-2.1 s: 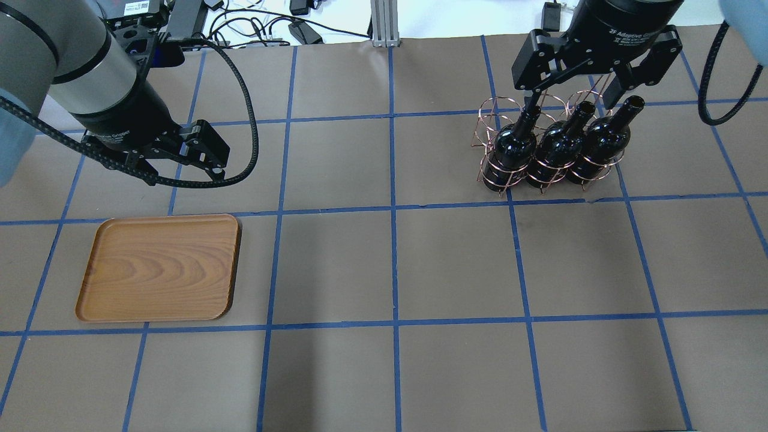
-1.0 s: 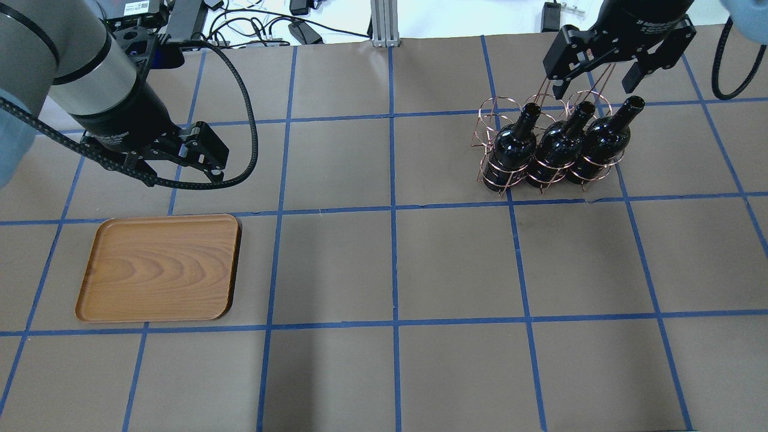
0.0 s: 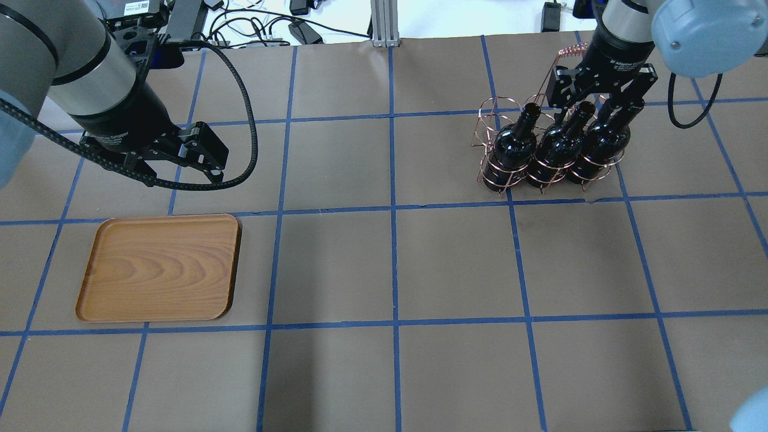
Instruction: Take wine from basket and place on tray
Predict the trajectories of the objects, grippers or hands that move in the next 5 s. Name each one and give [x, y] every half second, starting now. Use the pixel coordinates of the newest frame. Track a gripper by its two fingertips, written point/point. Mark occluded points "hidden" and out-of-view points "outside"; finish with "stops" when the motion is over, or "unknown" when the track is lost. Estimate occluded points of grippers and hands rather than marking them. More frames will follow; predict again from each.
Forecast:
dark wine bottle: [559, 146] [559, 146] [574, 139] [591, 130] [522, 157] [421, 185] [361, 199] [325, 205] [307, 200] [301, 195] [299, 198]
robot's left gripper: [157, 183]/[218, 183] [157, 187]/[219, 186] [158, 188]/[220, 187] [159, 187]/[220, 187] [159, 187]/[220, 187] [158, 186]/[220, 186] [153, 183]/[215, 182] [154, 178]/[216, 178] [152, 175]/[214, 174] [123, 171]/[186, 168] [76, 176]/[140, 170]
robot's right gripper: [569, 116]/[618, 114] [580, 117]/[600, 116] [596, 84]/[618, 83] [622, 78]/[648, 77] [538, 118]/[563, 118] [417, 153]/[437, 155] [348, 175]/[366, 180] [315, 184]/[332, 192] [294, 175]/[311, 184] [290, 170]/[306, 179] [287, 172]/[304, 181]

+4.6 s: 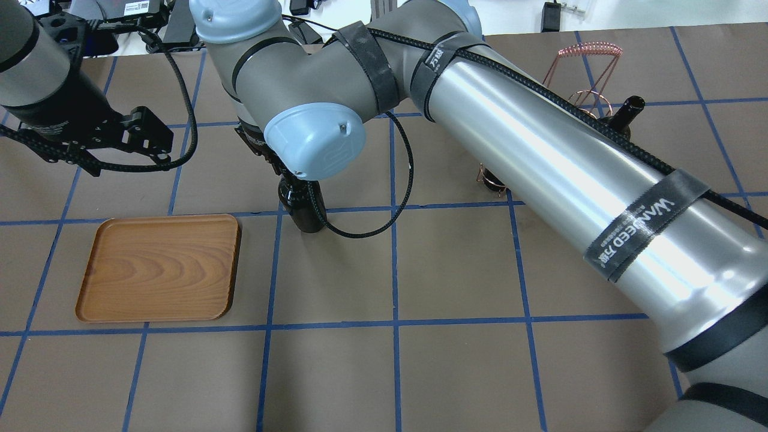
robot's left gripper: [105, 172]/[169, 167] [74, 177]/[138, 171] [69, 186]/[133, 182] [59, 190]/[125, 187] [104, 161]/[168, 163] [193, 143]/[253, 149] [245, 146]/[298, 153] [261, 160]/[309, 167] [269, 166]/[302, 171] [270, 167]/[302, 172] [274, 174]/[298, 177]
robot's right gripper: [290, 171]/[306, 180] [283, 170]/[307, 184] [270, 163]/[316, 187] [311, 129]/[364, 150] [426, 110]/[492, 115] [535, 116]/[611, 114] [537, 107]/[612, 104] [538, 100]/[613, 96] stops

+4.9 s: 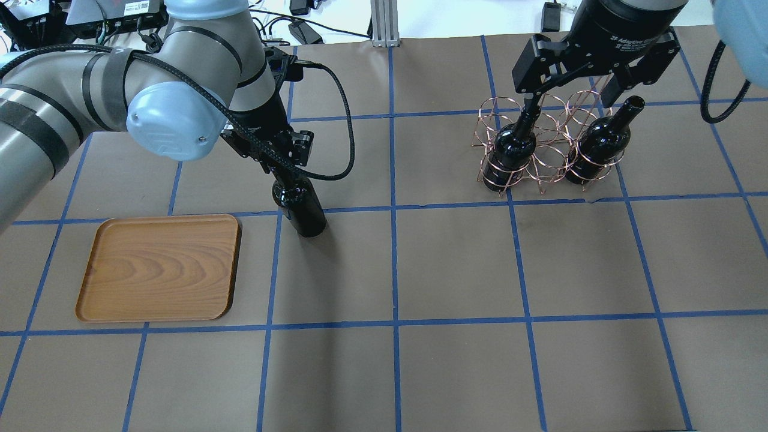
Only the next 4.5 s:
dark wine bottle: [299, 199] [272, 191] [246, 183] [213, 182] [154, 212] [130, 240] [125, 247] stops
robot's left gripper: [273, 173]/[299, 177] [278, 174]/[295, 177] [257, 161]/[275, 164] [183, 148]/[200, 151] [122, 181]/[137, 185] [94, 214]/[110, 218] [87, 216]/[110, 222] [58, 205]/[108, 213] [79, 185]/[139, 181] [127, 163]/[191, 165]
robot's right gripper: [537, 101]/[612, 96] [537, 101]/[611, 96] [538, 102]/[612, 96] [538, 100]/[613, 93] [551, 93]/[627, 82] [549, 88]/[625, 78] [548, 88]/[624, 78] [545, 90]/[621, 81] [536, 95]/[611, 89] [536, 96]/[611, 90]

